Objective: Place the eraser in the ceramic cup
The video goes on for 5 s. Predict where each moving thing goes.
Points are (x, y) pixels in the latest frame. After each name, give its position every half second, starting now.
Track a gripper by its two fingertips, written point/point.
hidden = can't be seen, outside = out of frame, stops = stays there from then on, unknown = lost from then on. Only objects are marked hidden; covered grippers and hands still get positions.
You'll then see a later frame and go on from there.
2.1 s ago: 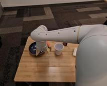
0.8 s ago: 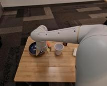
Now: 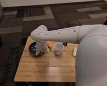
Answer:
robot's right gripper: (38, 56)/(48, 55) (38, 56)/(48, 55) (38, 56)/(48, 55) (38, 56)/(48, 55) (38, 56)/(48, 55) (38, 56)/(48, 55) (38, 56)/(48, 55) (38, 56)/(48, 55) (39, 55)/(49, 54) (42, 52)/(53, 52) (48, 45)/(59, 46)

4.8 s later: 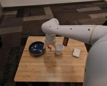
robot's right gripper: (46, 48)/(56, 49) (50, 43)/(61, 44) (50, 43)/(60, 44) (54, 42)/(64, 42) (58, 40)/(67, 40) (61, 38)/(70, 38) (60, 40)/(67, 37) (60, 43)/(65, 38) (60, 43)/(65, 38) (63, 41)/(68, 37) (64, 41)/(68, 36)

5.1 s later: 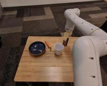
black and red eraser: (66, 42) (66, 42) (66, 42) (66, 42) (66, 41) (66, 41) (64, 37) (61, 35) (57, 36) (56, 36) (56, 34)
robot's right gripper: (64, 41)/(68, 36) (64, 42)/(68, 37) (64, 42)/(66, 37) (63, 43)/(66, 38) (64, 41)/(65, 39) (65, 40)/(65, 39) (62, 37)/(62, 36) (58, 35)/(58, 35) (55, 36)/(55, 36) (55, 36)/(55, 36) (55, 35)/(55, 35)

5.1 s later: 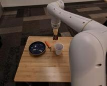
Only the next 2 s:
black and red eraser: (56, 34) (54, 34) (54, 36) (56, 37) (57, 39)
robot's right gripper: (54, 35)/(54, 34) (52, 35)/(52, 34) (53, 37)/(53, 36) (55, 38)/(55, 38) (56, 40)/(56, 39)

